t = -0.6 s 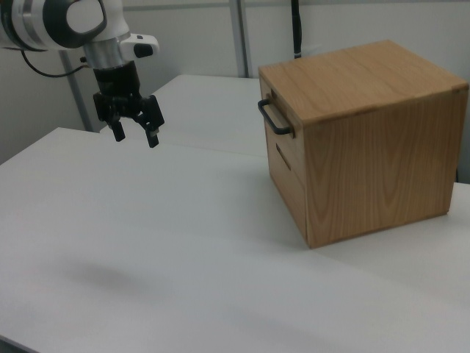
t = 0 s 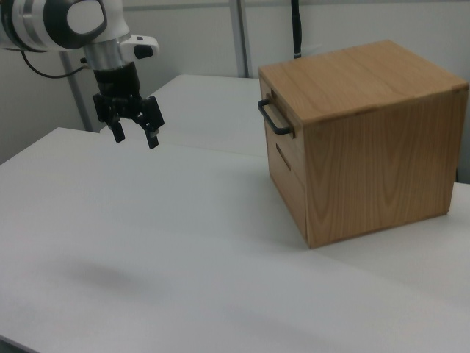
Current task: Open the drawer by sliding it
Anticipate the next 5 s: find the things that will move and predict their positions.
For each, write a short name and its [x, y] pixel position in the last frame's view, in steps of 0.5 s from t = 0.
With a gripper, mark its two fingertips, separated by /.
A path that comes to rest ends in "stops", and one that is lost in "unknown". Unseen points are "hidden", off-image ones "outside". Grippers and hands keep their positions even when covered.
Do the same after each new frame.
wooden drawer with black handle: [320, 124] [320, 124] [320, 124] [320, 124] [320, 124] [320, 124] [320, 124] [320, 124] [320, 124] [296, 126] [274, 128]
gripper: [155, 147]/[124, 142] [154, 148]/[124, 143] [172, 132]/[140, 131] [202, 114]/[170, 125] [235, 107]/[208, 128] [258, 95]/[237, 121] [270, 108]/[260, 124] [274, 116]/[270, 123] [273, 116]/[270, 122] [252, 118]/[248, 124] [218, 119]/[214, 125]

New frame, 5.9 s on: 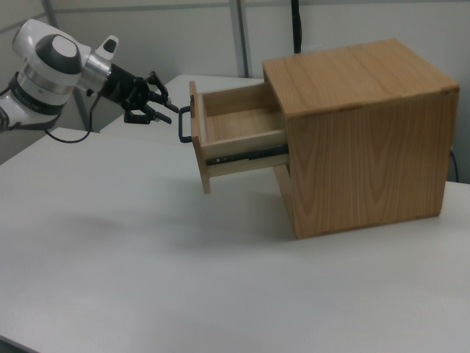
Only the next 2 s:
gripper: [179, 111]/[172, 121] [166, 106]/[151, 120] [132, 126]/[110, 131] [137, 142]/[103, 139] [140, 149]/[108, 144]

